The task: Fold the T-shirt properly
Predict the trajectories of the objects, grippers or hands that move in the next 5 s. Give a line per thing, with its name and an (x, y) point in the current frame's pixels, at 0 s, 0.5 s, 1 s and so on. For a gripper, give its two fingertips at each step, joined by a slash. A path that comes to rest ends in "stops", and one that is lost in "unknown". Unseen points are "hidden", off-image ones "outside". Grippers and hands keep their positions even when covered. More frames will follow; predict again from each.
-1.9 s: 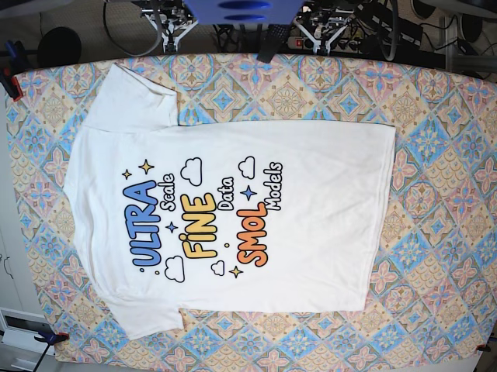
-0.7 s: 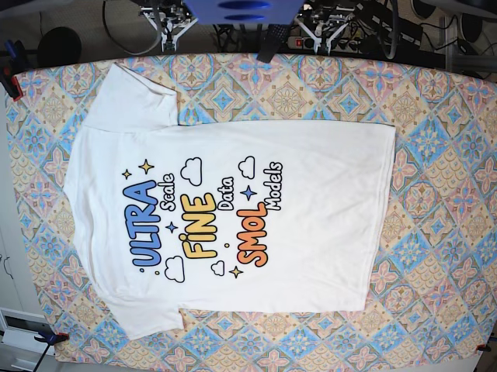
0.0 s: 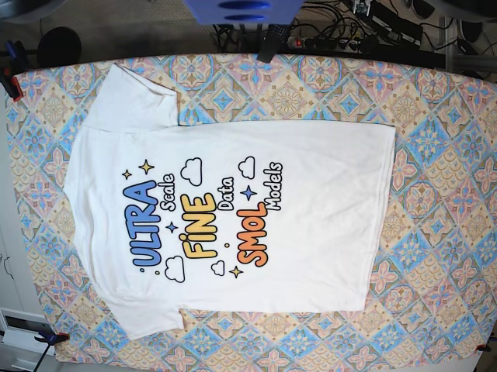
white printed T-shirt: (221, 211) (221, 211) (221, 211) (221, 211) (221, 211) (220, 211) (220, 210) (220, 210) (220, 210) (220, 210) (219, 200)
robot's left gripper: outside (370, 15)/(368, 14) (370, 80)/(364, 81) (381, 109)/(374, 119) (377, 125)/(372, 135) (375, 140)/(372, 147) (370, 133)/(370, 134) (370, 131)/(370, 132) (370, 131)/(370, 132) (370, 131)/(369, 132) (369, 126)/(369, 127)
robot's right gripper: outside outside (84, 29)/(83, 29) (87, 40)/(86, 40) (88, 43)/(87, 42) (88, 50)/(87, 50) (95, 75)/(94, 75) (104, 87)/(93, 81) (121, 80)/(107, 69) (138, 83)/(123, 75) (138, 77)/(137, 76)

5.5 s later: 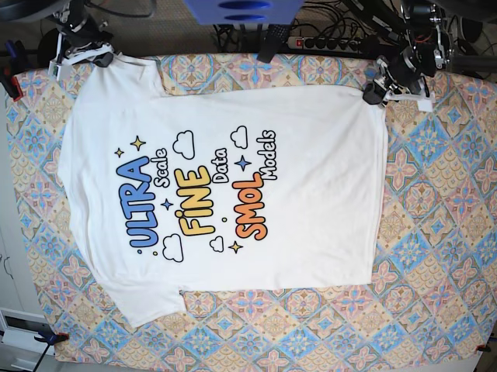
white printed T-shirt: (218, 188) (219, 163) (219, 161) (219, 172) (219, 184) stops
robot's left gripper: (367, 98)/(366, 99) (373, 71)/(372, 72) (376, 102)/(376, 102) (378, 152)/(377, 153) (377, 167)/(377, 168) (383, 139)/(375, 158) (378, 124)/(373, 143) (359, 141)/(359, 142) (363, 140)/(363, 141) (364, 137)/(363, 138) (363, 134)/(363, 135)
robot's right gripper: (113, 54)/(111, 53) (108, 17)/(107, 16) (105, 47)/(104, 47) (106, 118)/(104, 118) (121, 146)/(118, 146) (126, 138)/(108, 138) (111, 110)/(94, 109) (108, 103)/(92, 100) (111, 101)/(95, 94) (115, 109)/(95, 98) (94, 103)/(77, 88)

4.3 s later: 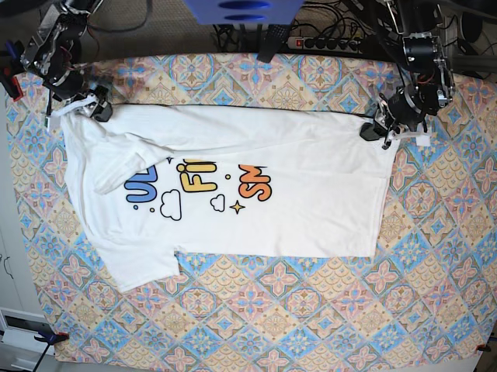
white printed T-shirt: (221, 186) (221, 186) (221, 185) (221, 185) (221, 183) (228, 168) (229, 151) (227, 144) stops
robot's left gripper: (363, 137)/(363, 138) (363, 137)/(363, 138) (363, 133)/(363, 134) (363, 131)/(363, 132) (363, 126)/(363, 126) (370, 108)/(370, 109) (374, 91)/(373, 92) (372, 85)/(372, 85) (373, 73)/(364, 86) (398, 117)/(388, 129) (401, 172)/(388, 184)
robot's right gripper: (113, 106)/(96, 97) (113, 109)/(95, 97) (94, 101)/(77, 86) (95, 108)/(81, 94) (92, 100)/(92, 99) (96, 80)/(95, 80) (90, 58)/(89, 58) (83, 63)/(81, 62) (82, 61)/(76, 58) (68, 61)/(58, 56) (79, 126)/(66, 125)

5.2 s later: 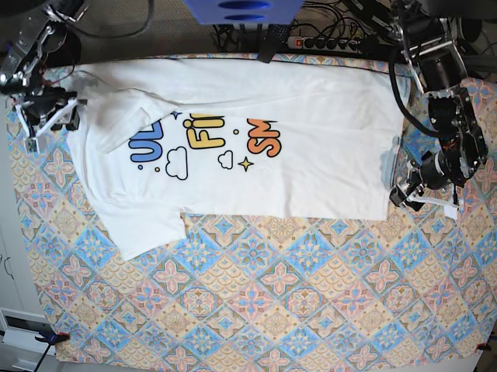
white printed T-shirt: (227, 143) (227, 143) (227, 143) (227, 142) (227, 141) (227, 139) (227, 139) (227, 139) (227, 136) (229, 130) (230, 117)
robot's left gripper: (407, 185)/(394, 199) (392, 191)/(375, 201) (389, 192)/(372, 203) (364, 192)/(358, 195) (369, 180)/(368, 180) (368, 167)/(367, 167) (368, 166)/(366, 166) (368, 165)/(366, 165) (369, 177)/(368, 177) (383, 164)/(381, 164) (393, 139)/(392, 139)
robot's right gripper: (82, 122)/(68, 123) (89, 154)/(75, 155) (88, 150)/(74, 151) (98, 162)/(85, 163) (98, 182)/(85, 184) (111, 185)/(94, 188) (108, 201)/(90, 204) (110, 193)/(96, 193) (102, 194)/(101, 194) (83, 185)/(81, 186) (69, 150)/(67, 151)

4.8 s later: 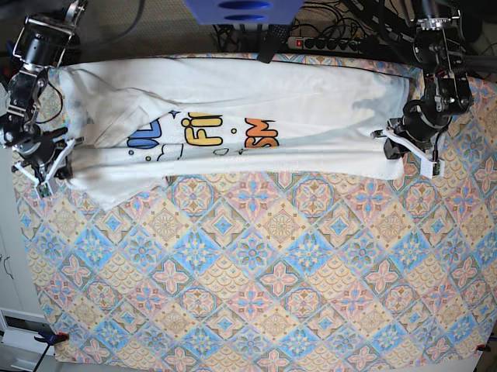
white printed T-shirt: (230, 120) (229, 113) (229, 106) (229, 102) stops
robot's left gripper: (390, 152)/(388, 152) (392, 122)/(390, 123) (383, 110)/(382, 110) (426, 121)/(409, 125) (428, 124)/(412, 129) stops
robot's right gripper: (66, 168)/(64, 168) (70, 132)/(68, 133) (74, 126)/(68, 128) (71, 124)/(61, 128) (53, 136)/(41, 141) (85, 173)/(73, 179) (99, 159)/(88, 164) (105, 150)/(89, 157) (116, 151)/(99, 161) (118, 152)/(109, 157) (124, 145)/(123, 145)

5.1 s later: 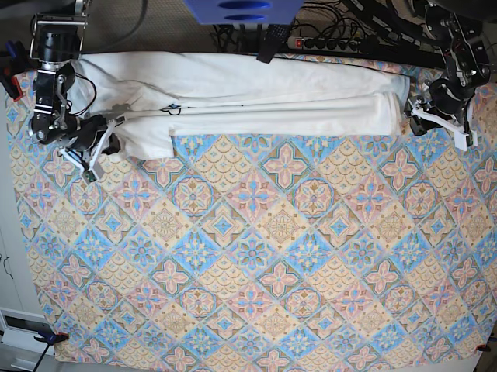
white printed T-shirt: (231, 98) (229, 98) (229, 96) (229, 95) (229, 95) (229, 95) (229, 95) (228, 95) (236, 96) (244, 96) (252, 97)
robot's left gripper: (428, 125)/(412, 130) (427, 125)/(412, 130) (427, 125)/(412, 130) (448, 126)/(431, 129) (428, 108)/(407, 108) (423, 104)/(400, 102) (410, 98)/(388, 96) (386, 102)/(379, 101) (458, 129)/(457, 129) (420, 120)/(420, 120) (354, 111)/(353, 111)
robot's right gripper: (116, 140)/(115, 141) (89, 129)/(88, 129) (92, 96)/(91, 97) (78, 88)/(64, 96) (80, 88)/(65, 95) (80, 89)/(65, 96) (80, 89)/(65, 96) (79, 89)/(65, 96) (80, 90)/(65, 97) (79, 91)/(64, 98) (65, 95)/(50, 101)

